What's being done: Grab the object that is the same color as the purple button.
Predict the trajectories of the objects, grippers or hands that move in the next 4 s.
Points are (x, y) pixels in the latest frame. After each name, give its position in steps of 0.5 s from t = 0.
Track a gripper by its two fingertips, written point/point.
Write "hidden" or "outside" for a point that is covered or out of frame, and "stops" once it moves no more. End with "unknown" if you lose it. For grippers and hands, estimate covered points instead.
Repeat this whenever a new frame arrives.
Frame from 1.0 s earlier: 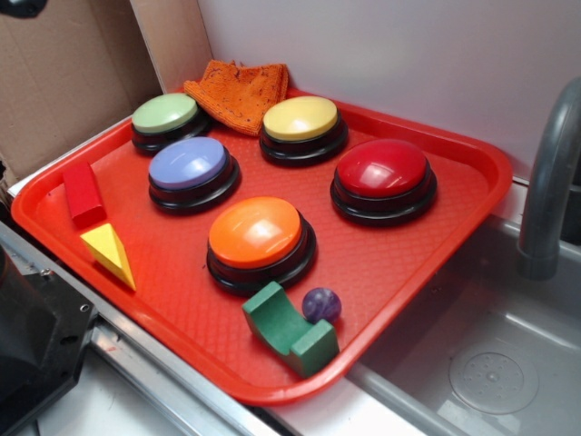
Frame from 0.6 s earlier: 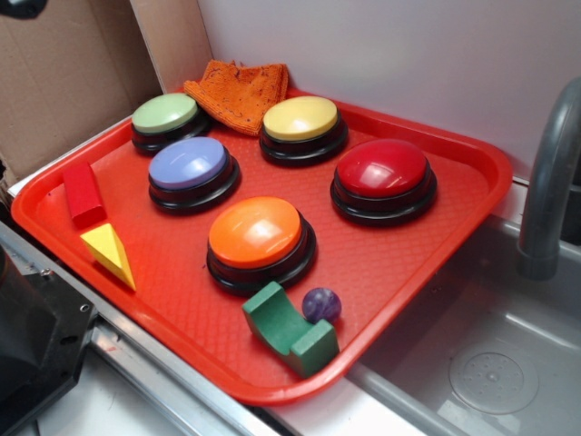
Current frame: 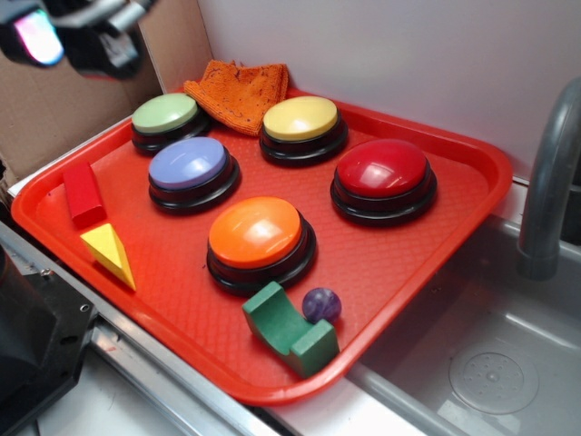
purple marbled ball: (321, 306) (321, 306) (321, 306) (321, 306) (319, 307) (315, 309) (314, 313) (312, 312) (286, 289)
green arch block: (290, 331) (290, 331) (290, 331) (290, 331) (285, 333) (276, 339) (272, 342) stops
robot's right gripper: (61, 71)/(122, 76) (157, 140)/(229, 153) (237, 207)/(317, 220) (278, 254)/(357, 266) (295, 283)/(376, 296) (294, 302)/(376, 310) (285, 312)/(357, 315) (298, 313)/(346, 313) (278, 290)/(325, 292)

